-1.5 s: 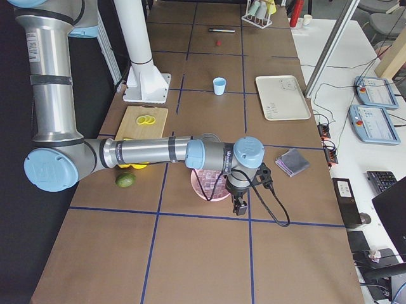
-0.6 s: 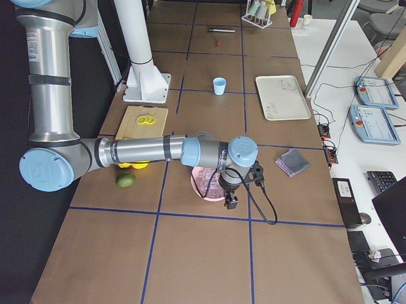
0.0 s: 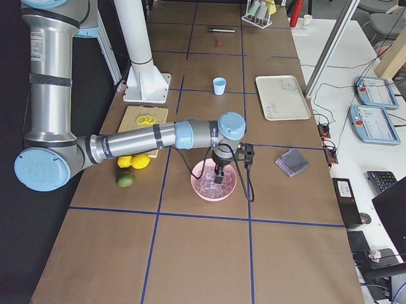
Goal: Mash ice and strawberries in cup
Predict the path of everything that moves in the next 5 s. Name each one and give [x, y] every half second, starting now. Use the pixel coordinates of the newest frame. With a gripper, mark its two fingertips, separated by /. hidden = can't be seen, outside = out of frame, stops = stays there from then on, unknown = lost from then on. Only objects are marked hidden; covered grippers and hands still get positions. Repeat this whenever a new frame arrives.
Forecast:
clear ice cube: [205, 177] [205, 177] [205, 177] [205, 176] [205, 174] [206, 173] hidden hidden hidden [214, 77] hidden
robot's right gripper: [219, 160]/[217, 180] [217, 156]/[211, 173] [213, 162]/[207, 177] [210, 165]/[204, 179] [208, 171]/[205, 177] [209, 166]/[208, 170] [213, 136]/[212, 140] [216, 88]/[215, 92] [211, 70]/[209, 73] [211, 71]/[209, 74] [214, 76]/[213, 78]

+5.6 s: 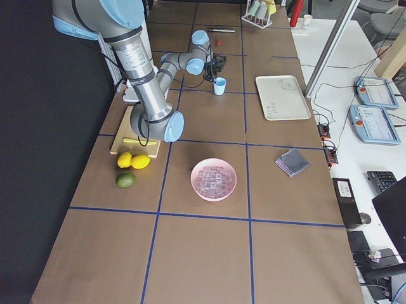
clear ice cube: [214, 186] [214, 186] [214, 186] [214, 186] [214, 186] [214, 186] [214, 186] [214, 186] [216, 167] [218, 143] [220, 102]
robot's right gripper: [215, 75]/[212, 82] [222, 71]/[215, 83] [226, 99]/[223, 113] [223, 141]/[224, 157] [217, 167]/[221, 184] [214, 172]/[219, 189] [211, 173]/[215, 190] [209, 177]/[211, 188] [211, 177]/[212, 181] [214, 143]/[214, 147] [222, 92]/[221, 96]

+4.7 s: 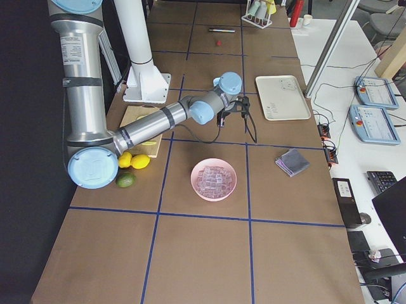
clear ice cube: [221, 125] [220, 81] [226, 70] [225, 73] [222, 77] [219, 80] hidden hidden hidden hidden hidden
robot's right gripper: [219, 119]/[219, 123] [220, 77]/[219, 80] [224, 67]/[223, 70] [226, 72]/[225, 75] [223, 77]/[222, 80] [222, 75]/[219, 81] [222, 69]/[216, 81] [233, 89]/[228, 104] [233, 122]/[232, 140] [232, 147]/[234, 166] [231, 154]/[234, 173]

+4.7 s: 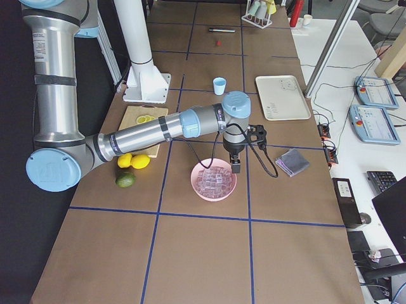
clear ice cube: [219, 186] [219, 186] [219, 186] [219, 186] [219, 186] [219, 186] [219, 186] [220, 182] [220, 159] [217, 117] hidden
robot's right gripper: [232, 152]/[234, 171] [230, 154]/[233, 173] [226, 156]/[229, 175] [219, 160]/[220, 178] [216, 164]/[217, 182] [217, 168]/[218, 185] [215, 172]/[216, 187] [216, 178]/[216, 184] [220, 161]/[220, 165] [218, 114]/[217, 118] [211, 80]/[210, 84]

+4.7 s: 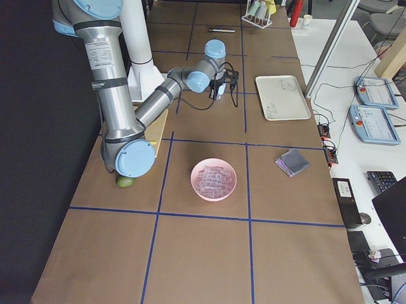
robot's left gripper: outside outside outside outside outside/[225, 2] [227, 5]/[225, 10] [226, 13]/[225, 17] [221, 26]/[221, 32] [220, 35]/[219, 41] [218, 38]/[218, 44] [218, 39]/[217, 46]
robot's right gripper: [215, 95]/[214, 99] [212, 73]/[211, 76] [216, 75]/[215, 77] [217, 75]/[214, 80] [221, 70]/[215, 81] [230, 69]/[224, 81] [239, 84]/[235, 97] [240, 99]/[238, 114] [240, 104]/[238, 118] [240, 106]/[238, 120] [240, 108]/[239, 122]

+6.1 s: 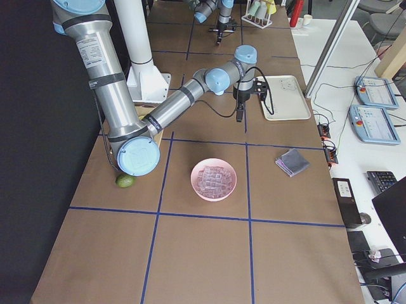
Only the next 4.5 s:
red strawberry: [218, 43] [220, 50] [222, 57] [223, 63] hidden hidden hidden hidden hidden hidden
robot's left gripper: [217, 43]/[217, 46] [219, 44]/[219, 46] [225, 49]/[226, 51] [222, 67]/[223, 69] [220, 76]/[221, 78] [220, 76]/[221, 79] [226, 68]/[228, 73] [242, 40]/[243, 44] [246, 21]/[245, 25] [239, 23]/[239, 28]
robot's right gripper: [240, 107]/[239, 121] [240, 106]/[239, 120] [241, 105]/[240, 119] [243, 107]/[242, 122] [243, 111]/[242, 126] [243, 112]/[242, 127] [244, 112]/[243, 127] [247, 119]/[248, 135] [244, 130]/[246, 148] [242, 132]/[244, 149]

